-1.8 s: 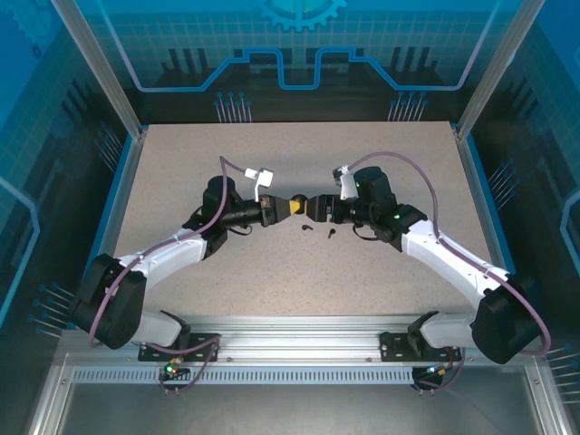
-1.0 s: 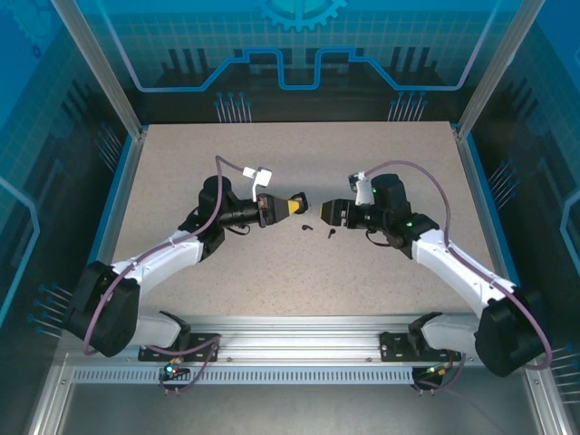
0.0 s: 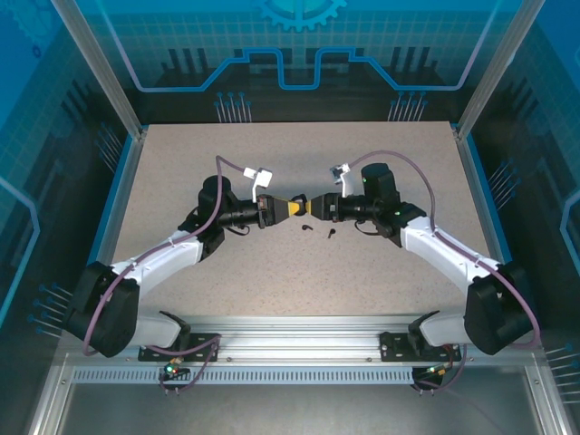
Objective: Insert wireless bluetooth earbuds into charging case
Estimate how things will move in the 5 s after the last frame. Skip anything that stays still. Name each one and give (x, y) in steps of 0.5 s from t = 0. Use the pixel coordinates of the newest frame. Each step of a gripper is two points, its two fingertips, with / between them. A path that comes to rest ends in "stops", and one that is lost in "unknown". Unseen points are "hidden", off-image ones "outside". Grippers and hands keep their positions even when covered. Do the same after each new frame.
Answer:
black charging case: (300, 205) (299, 204) (299, 201) (305, 192) (310, 197) (307, 202) (306, 203) (306, 203) (305, 204) (290, 201) (274, 196)
robot's left gripper: (296, 202)/(297, 203) (295, 202)/(297, 203) (294, 201)/(296, 202) (281, 185)/(297, 194) (288, 196)/(299, 207) (298, 203)/(303, 209) (302, 205)/(306, 209) (304, 207)/(307, 210) (304, 207)/(306, 209) (290, 206)/(292, 208) (266, 191)/(269, 194)
robot's right gripper: (308, 202)/(316, 203) (305, 202)/(309, 202) (306, 202)/(306, 202) (317, 186)/(317, 186) (323, 191)/(323, 191) (317, 196)/(317, 196) (315, 198)/(315, 198) (314, 197)/(315, 197) (315, 197)/(315, 197) (319, 192)/(331, 186) (315, 219)/(329, 216)

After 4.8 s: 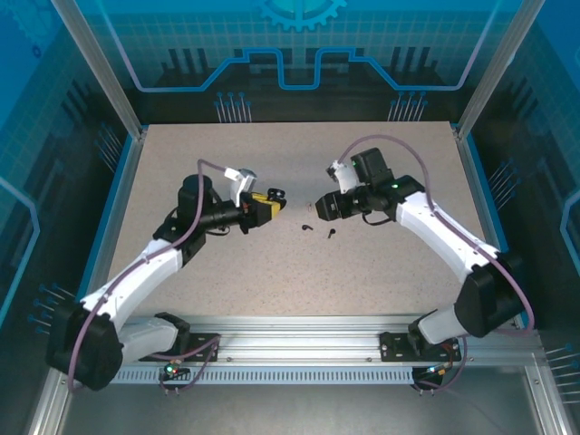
black charging case: (276, 198) (270, 191) (263, 184) (261, 182) (261, 182) (260, 181) (259, 181) (259, 181) (259, 181) (259, 181) (266, 184)
robot's left gripper: (274, 200)/(277, 203) (262, 186)/(266, 189) (259, 185)/(263, 187) stops
robot's right gripper: (320, 207)/(334, 204) (305, 224)/(320, 221) (297, 227)/(311, 224) (296, 228)/(311, 225) (297, 226)/(310, 223) (299, 228)/(309, 225) (299, 228)/(308, 226) (299, 228)/(307, 226) (301, 229)/(309, 227) (301, 229)/(308, 226) (306, 226)/(309, 225)

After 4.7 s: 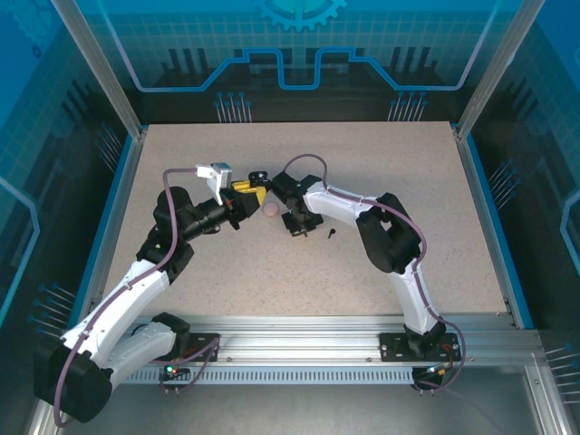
black charging case: (259, 181) (270, 185) (282, 189) (293, 193) (293, 188) (294, 187) (295, 188) (293, 188) (291, 188) (283, 188) (280, 189)
black earbud: (304, 232) hidden hidden hidden hidden hidden hidden hidden (291, 190) (284, 191) (282, 192)
robot's left gripper: (257, 183)/(261, 186) (259, 188)/(263, 191) (283, 201)/(287, 207) (289, 193)/(293, 200) (291, 189)/(296, 195) (291, 188)/(296, 194) (292, 188)/(296, 194) (290, 186)/(295, 192) (288, 189)/(293, 195) (278, 189)/(283, 195) (275, 191)/(280, 197)
robot's right gripper: (302, 228)/(306, 227) (308, 210)/(312, 209) (331, 165)/(337, 164) (322, 171)/(328, 169) (302, 175)/(308, 173) (297, 178)/(302, 176) (294, 182)/(299, 180) (283, 177)/(304, 169) (344, 146)/(368, 151) (336, 212)/(353, 218) (332, 222)/(345, 228)

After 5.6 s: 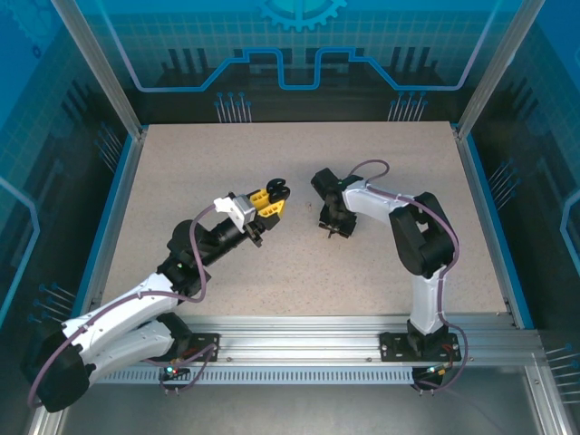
robot's left gripper: (274, 191)/(279, 197) (274, 192)/(280, 197) (274, 192)/(280, 197) (274, 192)/(280, 197) (274, 192)/(280, 197) (274, 192)/(280, 197) (278, 196)/(283, 202) (283, 193)/(288, 200) stops
robot's right gripper: (333, 225)/(344, 231) (334, 226)/(342, 230) (333, 227)/(341, 231) (331, 227)/(339, 231) (332, 229)/(337, 231) (334, 225)/(338, 226) (331, 169)/(334, 171) (308, 168)/(313, 168) (306, 177)/(311, 176) (297, 180)/(302, 179) (298, 179)/(303, 178)

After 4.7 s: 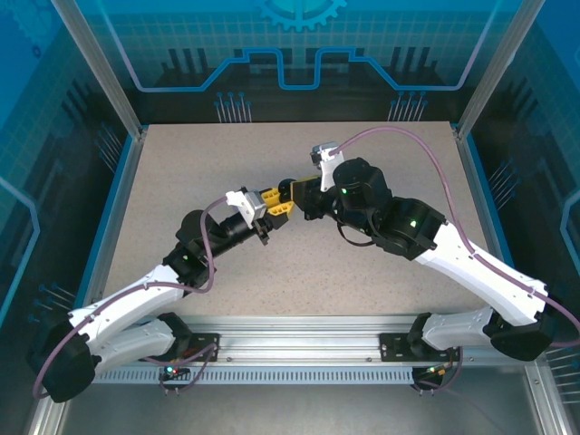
robot's right gripper: (297, 180)/(302, 179) (297, 178)/(301, 178) (296, 179)/(299, 178) (302, 173)/(306, 173) (301, 180)/(304, 179) (298, 177)/(301, 177) (299, 179)/(302, 179) (299, 181)/(302, 180) (297, 184)/(299, 183) (287, 183)/(304, 180) (310, 154)/(333, 156)

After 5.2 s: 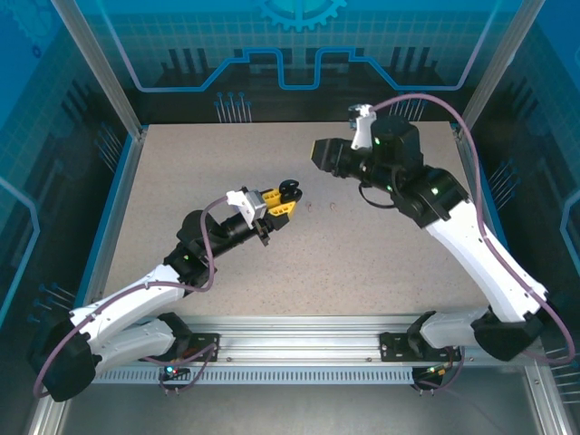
black charging case: (290, 191) (293, 193) (298, 201) (282, 211) (252, 229) (240, 237) stops
robot's left gripper: (287, 192)/(291, 198) (289, 194)/(293, 200) (294, 199)/(299, 205) (285, 206)/(290, 210) (243, 228)/(247, 226) (244, 233)/(248, 230) (226, 240)/(238, 230) (210, 239)/(232, 221) (199, 215)/(223, 198) (186, 209)/(207, 188) (189, 209)/(209, 187)
robot's right gripper: (317, 142)/(330, 145) (287, 163)/(288, 163) (297, 185)/(298, 185) (330, 173)/(346, 178) (327, 196)/(344, 201) (321, 199)/(338, 204) (313, 195)/(332, 200) (298, 188)/(321, 193) (274, 193)/(299, 197) (264, 204)/(288, 206) (263, 204)/(284, 205)

